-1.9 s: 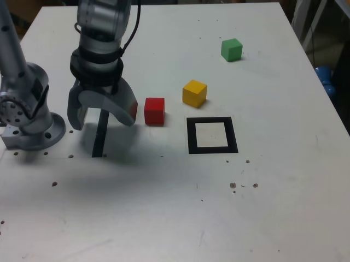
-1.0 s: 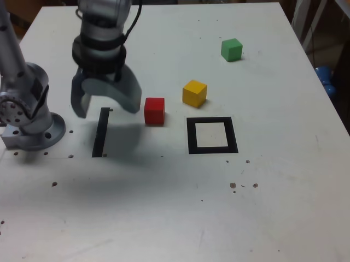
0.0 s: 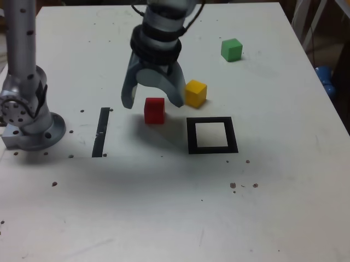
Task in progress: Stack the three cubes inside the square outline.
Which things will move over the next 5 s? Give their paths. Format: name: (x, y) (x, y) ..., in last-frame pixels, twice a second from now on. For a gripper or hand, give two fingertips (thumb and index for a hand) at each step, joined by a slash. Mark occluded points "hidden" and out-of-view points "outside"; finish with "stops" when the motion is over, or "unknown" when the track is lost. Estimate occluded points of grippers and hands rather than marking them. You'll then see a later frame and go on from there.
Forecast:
red cube: (155, 111) (155, 111) (153, 111) (151, 110) (179, 108) (197, 114) (206, 124) (209, 129) stops
gripper: (176, 113)/(133, 101) (167, 121)/(138, 112) (153, 119)/(140, 115) (154, 118)/(141, 115) (184, 110)/(170, 107) (206, 124)/(192, 120) (212, 134)/(197, 129) (240, 143)/(197, 129) (220, 108)/(176, 95) (212, 96)/(173, 77) (205, 109)/(178, 93)

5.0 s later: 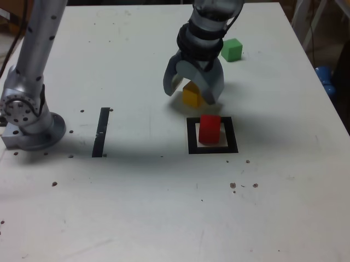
yellow cube: (195, 93) (190, 93) (185, 92) (193, 85) (206, 99) (209, 107) (211, 114) stops
gripper: (205, 109)/(178, 93) (192, 101)/(180, 94) (191, 101)/(178, 94) (199, 92)/(184, 86) (214, 109)/(198, 103) (216, 116)/(200, 110) (240, 130)/(194, 111) (241, 103)/(196, 87) (251, 64)/(211, 58) (245, 50)/(213, 51) (238, 55)/(220, 56)

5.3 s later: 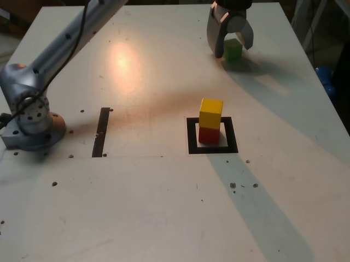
green cube: (232, 50) (231, 49) (230, 46) (224, 54) (211, 73) (211, 85) (212, 93) (212, 95) stops
gripper: (233, 55)/(222, 55) (232, 56)/(222, 56) (237, 52)/(225, 51) (234, 60)/(219, 58) (218, 81)/(202, 77) (220, 94)/(203, 90) (244, 103)/(202, 92) (250, 105)/(199, 91) (216, 87)/(165, 74) (164, 92)/(114, 79) (135, 115)/(87, 103)

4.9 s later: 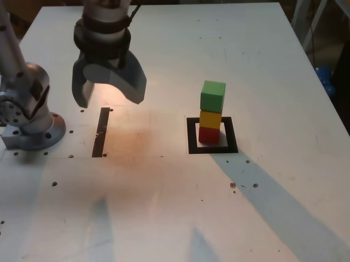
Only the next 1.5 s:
red cube: (209, 129) (209, 129) (193, 192) (193, 203)
yellow cube: (211, 114) (211, 114) (172, 177) (230, 111)
green cube: (213, 97) (213, 97) (156, 158) (141, 166)
human hand: outside (226, 96)/(250, 111) (153, 141)/(155, 170) (207, 84)/(219, 103)
gripper: (139, 109)/(90, 97) (129, 127)/(81, 117) (129, 132)/(82, 123) (130, 131)/(83, 121)

